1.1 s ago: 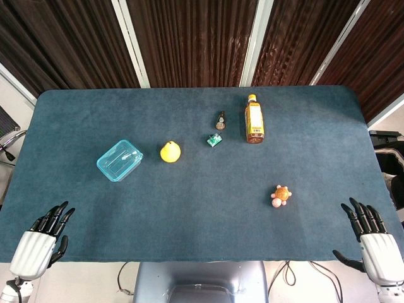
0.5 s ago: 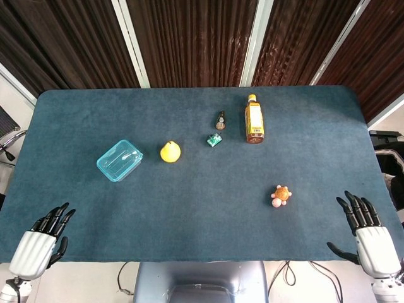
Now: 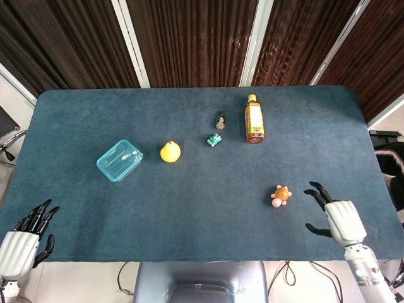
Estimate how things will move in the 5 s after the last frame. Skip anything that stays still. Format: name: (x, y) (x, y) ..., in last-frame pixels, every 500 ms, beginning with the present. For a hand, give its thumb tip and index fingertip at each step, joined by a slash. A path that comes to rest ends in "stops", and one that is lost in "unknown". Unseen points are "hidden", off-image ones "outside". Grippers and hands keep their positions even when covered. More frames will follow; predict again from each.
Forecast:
left robot hand: (52, 235)/(59, 208) (47, 237)/(54, 208) (43, 237)/(50, 209) (40, 237)/(46, 209) (38, 237)/(43, 209) stops
right robot hand: (306, 225)/(304, 191) (297, 210)/(295, 185) (290, 206)/(289, 186) (284, 206)/(283, 189) (284, 203)/(283, 192) (286, 203)/(284, 193) (285, 207)/(285, 186) (285, 209)/(286, 175) (283, 207)/(283, 177) (280, 205)/(279, 188) (282, 204)/(282, 192)

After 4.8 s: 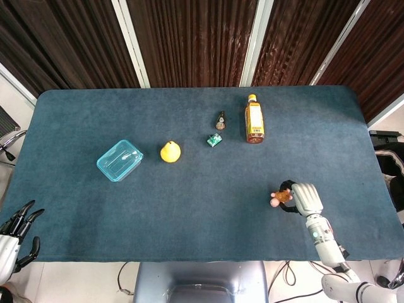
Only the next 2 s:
right robot hand: (281, 204)/(280, 191) (283, 205)/(285, 193) (287, 215)/(286, 177) (315, 222)/(320, 185) (334, 229)/(343, 193)

